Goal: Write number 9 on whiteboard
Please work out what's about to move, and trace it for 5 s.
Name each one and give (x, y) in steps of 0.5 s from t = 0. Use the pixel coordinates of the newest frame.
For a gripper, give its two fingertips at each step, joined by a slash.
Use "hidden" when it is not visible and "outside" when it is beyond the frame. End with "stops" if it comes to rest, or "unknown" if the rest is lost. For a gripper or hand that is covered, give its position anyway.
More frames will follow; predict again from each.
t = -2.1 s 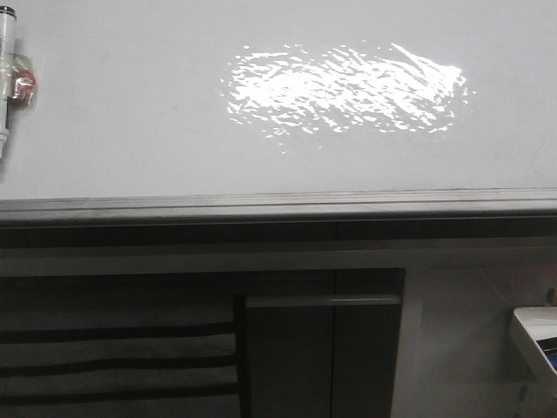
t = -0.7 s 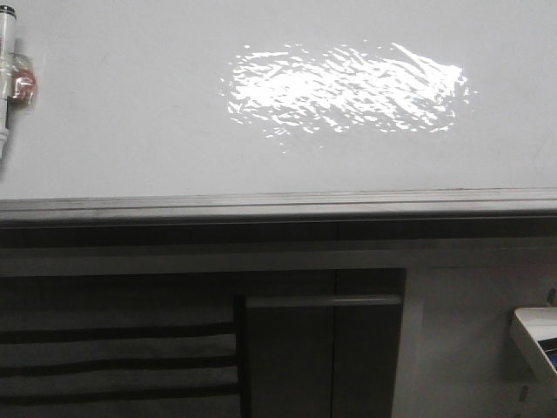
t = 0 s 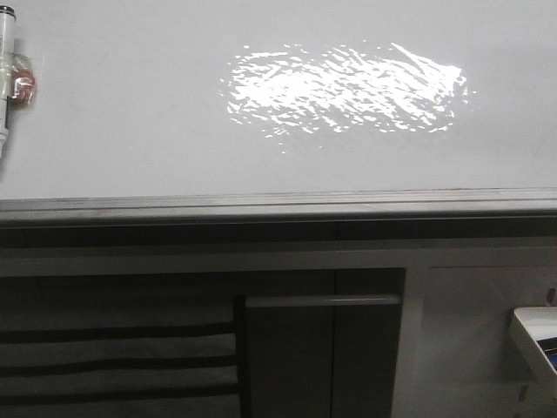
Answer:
white marker with taped red magnet: (6, 84) (6, 84) (6, 84) (6, 84) (6, 84) (6, 84) (8, 81) (9, 79) (10, 77) (18, 33) (74, 26)

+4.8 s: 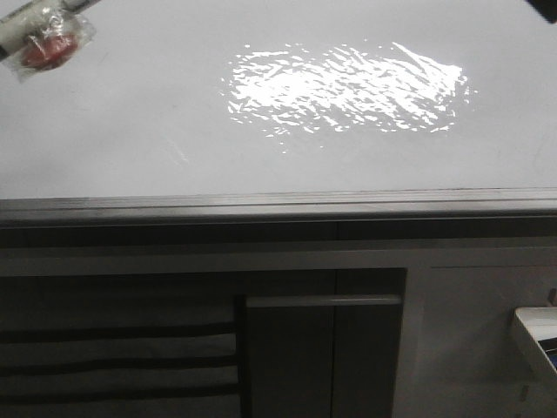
white marker with taped red magnet: (35, 24) (132, 29) (174, 25) (179, 24) (178, 24) (176, 24) (273, 19) (467, 40) (459, 64) (413, 62) (414, 75)
left gripper: outside (94, 101)/(106, 61) (118, 96)/(130, 55) (124, 95)/(136, 54) (122, 96)/(135, 54) (123, 94)/(134, 52) (124, 92)/(134, 50) outside outside outside outside
right gripper: (550, 19)/(533, 0) (301, 14)/(331, 0) (249, 8)/(277, 0) (249, 11)/(273, 2) (241, 26)/(259, 12) (235, 31)/(252, 17) (324, 20)/(345, 14) (492, 35)/(521, 44) (470, 61)/(499, 72) (420, 57)/(448, 69) (421, 69)/(450, 79)

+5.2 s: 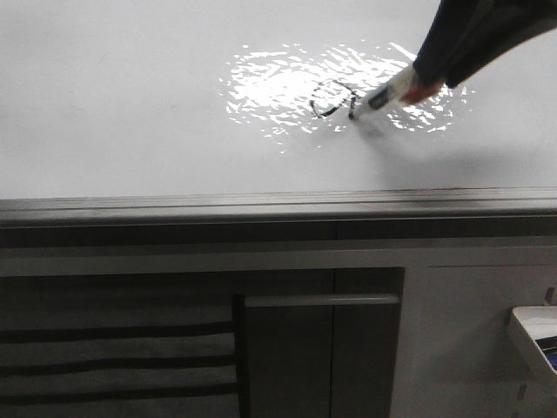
white marker with taped red magnet: (414, 80) (386, 75) (385, 38) (385, 38) (348, 47) (289, 59) (178, 74) (67, 90) (38, 92) stops
left gripper: outside (71, 68)/(68, 30) (301, 111)/(305, 74) (316, 108)/(316, 72) (282, 112)/(280, 77) (228, 119)/(223, 89) (142, 133)/(130, 114) (56, 146)/(36, 140) (30, 132)/(4, 130) (9, 59)/(0, 52) outside
right gripper: (421, 73)/(451, 84) (416, 73)/(440, 68) (440, 31)/(460, 26) (440, 31)/(460, 26) (487, 30)/(482, 17) (533, 28)/(505, 9) outside outside outside outside outside

